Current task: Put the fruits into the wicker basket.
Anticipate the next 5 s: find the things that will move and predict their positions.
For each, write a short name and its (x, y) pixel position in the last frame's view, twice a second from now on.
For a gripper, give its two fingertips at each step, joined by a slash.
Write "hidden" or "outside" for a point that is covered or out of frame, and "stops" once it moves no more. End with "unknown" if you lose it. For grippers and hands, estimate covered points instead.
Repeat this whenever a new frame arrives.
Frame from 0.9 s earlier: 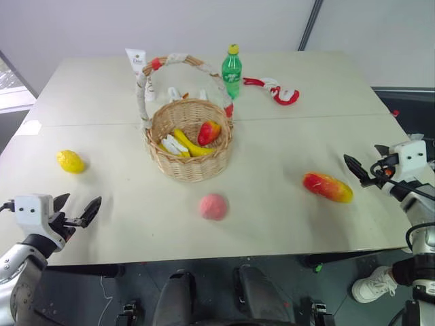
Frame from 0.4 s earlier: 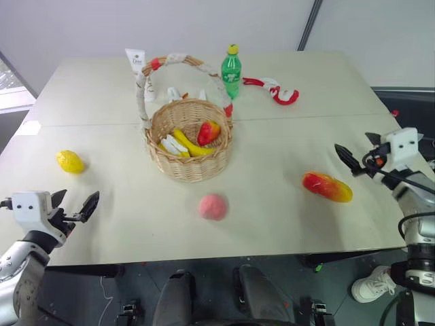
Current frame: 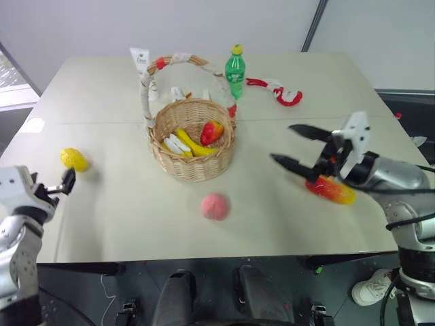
yellow lemon: (71, 162) (71, 162) (71, 162) (120, 139) (182, 121) (192, 128) (192, 130) (190, 118) (188, 104) (186, 102) (188, 108)
pink peach: (213, 206) (213, 206) (213, 206) (213, 206) (213, 206) (213, 206) (213, 206) (209, 173) (204, 130) (205, 122) (209, 131)
wicker basket: (190, 132) (190, 132) (190, 132) (190, 132) (190, 132) (190, 132) (190, 132) (189, 118) (188, 100) (187, 100) (188, 109)
left gripper: (37, 173)/(73, 168) (51, 146)/(75, 142) (65, 148)/(87, 155) (119, 128)/(139, 142) (178, 111)/(196, 127) (186, 151)/(195, 183) (209, 183)/(213, 217) (207, 160)/(212, 186) (196, 125)/(204, 141) (195, 120)/(204, 131) (198, 129)/(206, 139)
right gripper: (270, 155)/(288, 126) (216, 187)/(226, 149) (214, 187)/(225, 150) (215, 181)/(227, 145) (217, 171)/(230, 137) (229, 170)/(245, 137) (232, 170)/(248, 138) (235, 178)/(250, 146) (239, 188)/(251, 156) stops

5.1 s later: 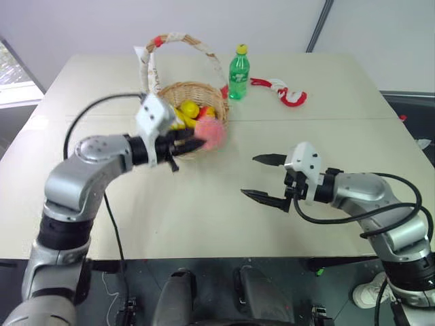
yellow lemon: (189, 109) (189, 109) (189, 109) (189, 109) (189, 109) hidden (186, 109) (181, 109) (184, 108) (262, 94) (304, 101)
pink peach: (209, 133) (184, 119) (199, 134) (199, 134) (193, 134) hidden (196, 134) (192, 134) (193, 128) (266, 122) hidden
long red-yellow mango: hidden hidden (334, 190) (336, 189) (297, 152) (185, 101) (192, 115) (188, 118) (191, 114) (269, 105) (325, 116)
wicker basket: (188, 111) (188, 111) (188, 111) (188, 111) (179, 112) (188, 111) (184, 111) (179, 111) (182, 107) (263, 95) (322, 107)
left gripper: (199, 131)/(207, 141) (171, 107)/(190, 121) (228, 158)/(237, 192) (232, 171)/(239, 204) (196, 154)/(211, 181) (156, 145)/(179, 164) (162, 142)/(185, 162) (164, 137)/(186, 154) (162, 140)/(185, 157) (167, 139)/(190, 156) (177, 139)/(198, 156)
right gripper: (240, 190)/(252, 158) (240, 185)/(253, 153) (329, 209)/(342, 180) (324, 198)/(337, 178) (287, 162)/(299, 142) (181, 113)/(192, 95) (175, 109)/(194, 71) (205, 106)/(230, 91) (216, 99)/(222, 92) (305, 90)/(309, 85) (356, 102)/(366, 105)

